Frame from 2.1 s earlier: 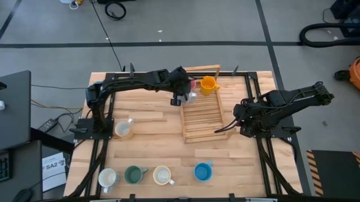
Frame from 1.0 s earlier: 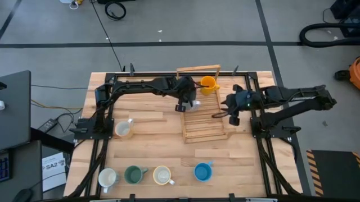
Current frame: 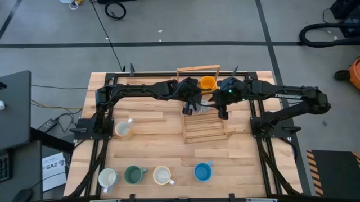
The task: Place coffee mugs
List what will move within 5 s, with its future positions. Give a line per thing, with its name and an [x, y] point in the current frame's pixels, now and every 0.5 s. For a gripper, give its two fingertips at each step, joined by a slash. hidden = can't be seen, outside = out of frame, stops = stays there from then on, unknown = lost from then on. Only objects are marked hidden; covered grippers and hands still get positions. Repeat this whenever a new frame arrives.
white patterned mug: [201, 107] [201, 106] [202, 105] [207, 104] [209, 104] [209, 104] [210, 103] [209, 100] [207, 97] stops
robot's left gripper: [200, 98]/[200, 99] [200, 98]/[200, 99] [200, 98]/[200, 99] [204, 97]/[204, 98] [205, 97]/[205, 98] [205, 97]/[205, 98] [205, 94]/[205, 98] [203, 89]/[203, 93] [203, 86]/[204, 90] stops
robot's right gripper: [209, 107]/[209, 102] [205, 107]/[205, 102] [205, 107]/[205, 102] [210, 106]/[210, 101] [210, 105]/[209, 102] [209, 105]/[209, 102] [210, 102]/[210, 99] [212, 99]/[212, 97] [212, 96]/[213, 93] [213, 96]/[213, 93] [216, 96]/[217, 94]

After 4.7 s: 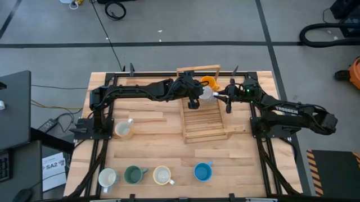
robot's left gripper: [203, 85]/[203, 89] [203, 85]/[203, 89] [203, 85]/[203, 89] [203, 85]/[203, 89] [203, 85]/[203, 89] [203, 85]/[203, 89] [203, 85]/[203, 89] [203, 85]/[203, 89] [202, 85]/[203, 89] [202, 85]/[203, 89] [191, 87]/[192, 90]
robot's right gripper: [214, 96]/[215, 93] [216, 97]/[217, 95] [214, 98]/[215, 95] [215, 97]/[215, 95] [216, 98]/[218, 95] [217, 97]/[220, 92] [217, 97]/[221, 91] [217, 98]/[221, 92] [217, 96]/[221, 91] [222, 97]/[226, 91] [225, 96]/[229, 91]

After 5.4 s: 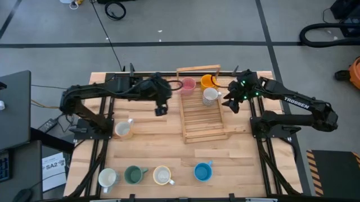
robot's left gripper: [170, 92]/[170, 96] [145, 105]/[146, 109] [139, 105]/[140, 108] [136, 104]/[138, 107] [129, 113]/[131, 115] [130, 116]/[132, 119] [130, 117]/[132, 119] [130, 114]/[131, 117] [126, 117]/[126, 120] [128, 119]/[127, 122] [125, 119]/[124, 122]
robot's right gripper: [222, 105]/[223, 100] [219, 113]/[220, 107] [218, 116]/[218, 110] stops

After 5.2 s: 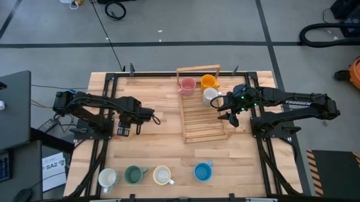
peach mug with white handle: [124, 130] [124, 130] [124, 130] [134, 127] [157, 112] [177, 101] [182, 101] [186, 101] stops
robot's left gripper: [125, 120]/[124, 124] [129, 121]/[128, 124] [127, 124]/[127, 124] [132, 123]/[132, 124] [151, 110]/[152, 110] [168, 102]/[169, 102] [178, 102]/[178, 101] [180, 106]/[180, 105] [179, 103]/[180, 103] stops
robot's right gripper: [218, 119]/[218, 112] [218, 119]/[218, 112] [218, 119]/[218, 112] [218, 119]/[218, 112] [214, 116]/[213, 108] [209, 111]/[207, 103] [206, 111]/[205, 102] [205, 108]/[204, 99] stops

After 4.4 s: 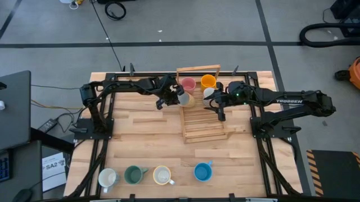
robot's left gripper: [179, 103]/[179, 103] [179, 103]/[180, 102] [179, 102]/[181, 101] [179, 101]/[183, 98] [183, 99]/[187, 96] [184, 94]/[188, 93] [173, 109]/[175, 111] [151, 140]/[154, 145] [137, 158]/[138, 164] [134, 160]/[135, 166] [133, 161]/[134, 168]

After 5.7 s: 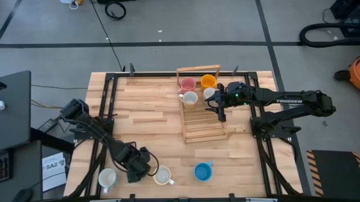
green mug: [135, 173] [144, 159] [156, 139] [169, 122] [177, 120] [179, 119] [180, 119] [179, 120] [178, 121] [180, 119] [191, 112]
robot's left gripper: [136, 164]/[136, 164] [142, 152]/[142, 152] [152, 131]/[152, 131] [164, 115]/[164, 116] [173, 112]/[173, 112] [175, 111]/[175, 111] [177, 110]/[177, 110] [175, 111]/[175, 111] stops
robot's right gripper: [205, 109]/[205, 101] [205, 109]/[205, 101] [204, 108]/[204, 100] [199, 108]/[199, 100] [189, 113]/[187, 105] [185, 117]/[182, 109] [184, 115]/[182, 108] [185, 118]/[184, 114] [185, 117]/[184, 114] [186, 115]/[186, 113] [197, 110]/[196, 108]

